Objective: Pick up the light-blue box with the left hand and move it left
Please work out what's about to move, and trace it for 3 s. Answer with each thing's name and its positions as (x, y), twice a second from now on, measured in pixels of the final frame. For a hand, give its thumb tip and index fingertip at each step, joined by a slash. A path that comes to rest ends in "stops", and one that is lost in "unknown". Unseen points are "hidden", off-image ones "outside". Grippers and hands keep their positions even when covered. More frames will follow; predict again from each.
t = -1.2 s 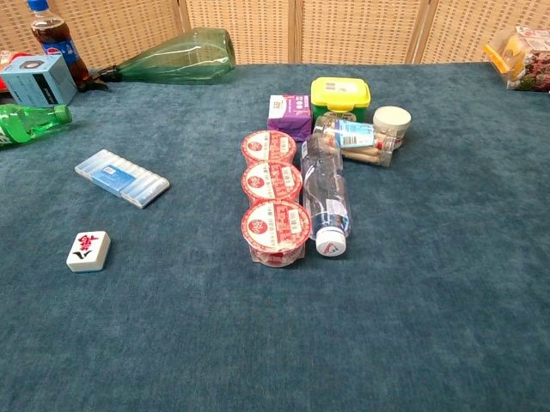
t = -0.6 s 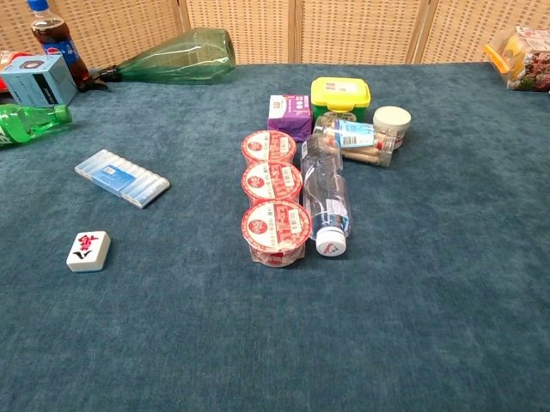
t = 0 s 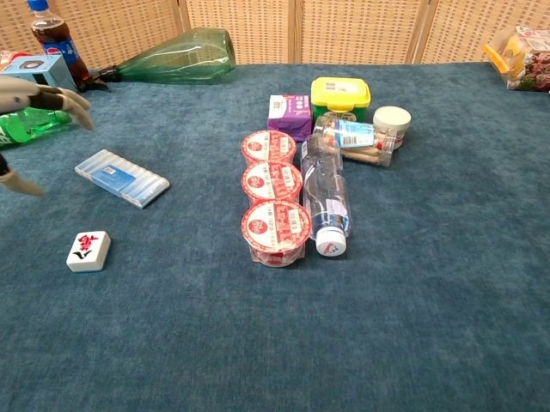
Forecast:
light-blue translucent plastic box: (122, 179) (122, 179) (122, 179) (115, 181) (93, 137) (62, 52) (48, 3)
left robot hand: (41, 192)/(91, 128) (90, 199)/(134, 142) (104, 207)/(143, 158) (107, 208)/(135, 167) (89, 158)/(108, 117) (54, 70)/(68, 23) outside

